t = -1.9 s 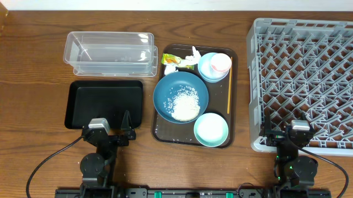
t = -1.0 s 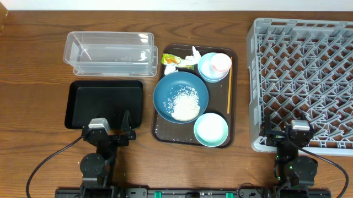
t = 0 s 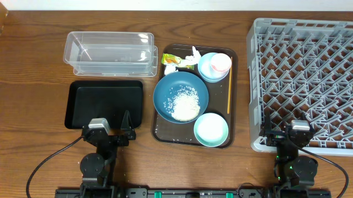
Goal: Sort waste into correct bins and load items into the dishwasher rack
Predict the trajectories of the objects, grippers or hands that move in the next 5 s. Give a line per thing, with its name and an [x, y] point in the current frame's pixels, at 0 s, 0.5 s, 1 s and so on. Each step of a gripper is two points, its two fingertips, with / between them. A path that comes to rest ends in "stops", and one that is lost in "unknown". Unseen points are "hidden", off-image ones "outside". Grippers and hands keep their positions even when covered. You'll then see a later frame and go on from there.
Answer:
robot's left gripper: [100, 114]/[127, 112] [129, 116]/[146, 118] [147, 122]/[158, 128] [140, 102]/[161, 97] [168, 100]/[198, 106] [191, 97]/[218, 105] [195, 91]/[217, 95] [194, 99]/[213, 101] [198, 100]/[210, 101] [203, 101]/[207, 101] [204, 100]/[205, 100]

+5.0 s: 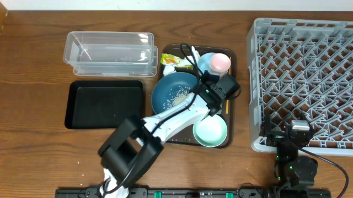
dark blue plate: [179, 98] [175, 94] [160, 90] [148, 89] [140, 90] [131, 90] [127, 91] [126, 93] [124, 93] [121, 91] [115, 91]
white rice: [183, 106] [167, 102] [156, 104] [146, 105] [138, 104] [129, 103] [124, 103] [121, 104] [116, 110] stops
robot's left gripper: [204, 100]/[205, 100] [202, 95]/[203, 95] [186, 85]/[187, 85] [163, 77]/[164, 77] [148, 71]/[149, 71] [145, 76]/[145, 76] [139, 72]/[139, 72] [133, 74]/[133, 74] [122, 77]/[123, 77] [115, 75]/[115, 75] [106, 75]/[106, 74]

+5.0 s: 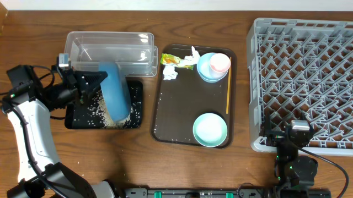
dark blue plate: [115, 91] [114, 89] [116, 94] [129, 98] [152, 102] [167, 94] [176, 91] [179, 94] [181, 98] stops
mint green bowl: [210, 130] [210, 130] [210, 130] [210, 130] [210, 130] [210, 130] [210, 130] [213, 130] [217, 131] stops
robot's left gripper: [106, 75]/[106, 74] [106, 75]/[106, 74] [107, 77]/[107, 77] [125, 87]/[125, 87] [166, 102]/[166, 102] [194, 92]/[195, 92] [199, 88]/[200, 88] [203, 93]/[204, 93] [206, 101]/[209, 101] [203, 99]/[217, 100] [191, 88]/[194, 88]

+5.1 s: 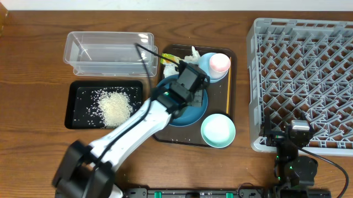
robot's left gripper: [191, 91]/[193, 91] [197, 108]/[198, 108] [202, 117]/[203, 117] [202, 107]/[207, 108] [176, 65]/[196, 63] [176, 44]/[198, 46] [171, 54]/[191, 56] [173, 61]/[192, 64] [178, 65]/[187, 66] [184, 61]/[184, 61] [183, 45]/[184, 45]

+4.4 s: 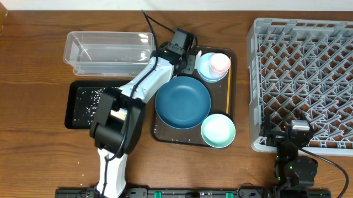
crumpled white napkin: [192, 59] hidden hidden [122, 57] hidden [122, 57] stops
green and yellow wrapper: hidden hidden [172, 61] [172, 61] [172, 61] [172, 61] hidden hidden [174, 60] [177, 59] [179, 59]
small crumpled white napkin: hidden hidden [169, 72] [169, 72] [169, 72] [169, 72] [169, 72] [169, 72] [169, 72] hidden [176, 69]
robot's left gripper: [184, 62]/[185, 62] [183, 49]/[184, 49] [161, 31]/[161, 31] [108, 33]/[122, 29] [145, 41]/[159, 39] [168, 55]/[184, 52] [167, 66]/[182, 62] [166, 72]/[181, 68] [169, 69]/[178, 66] [175, 67]/[176, 67] [174, 43]/[175, 43]

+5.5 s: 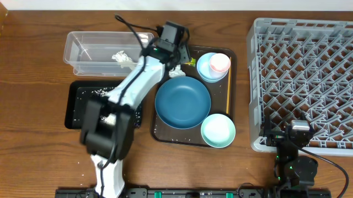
green and yellow wrapper: [179, 59] [178, 57] [178, 55] [179, 55] [181, 58] [179, 54] [165, 46] [128, 47] [135, 54] stops
small crumpled white napkin: [176, 69] [176, 69] hidden hidden [185, 69] [190, 71] [191, 71] [191, 71] [191, 71] hidden hidden
robot's left gripper: [171, 57]/[186, 52] [176, 66]/[189, 61] [173, 62]/[186, 56] [179, 58]/[179, 58] [181, 63]/[181, 62] [180, 49]/[180, 49] [167, 37]/[167, 37] [122, 45]/[122, 44] [120, 52]/[129, 41] [167, 61]/[181, 55] [189, 76]/[205, 80]

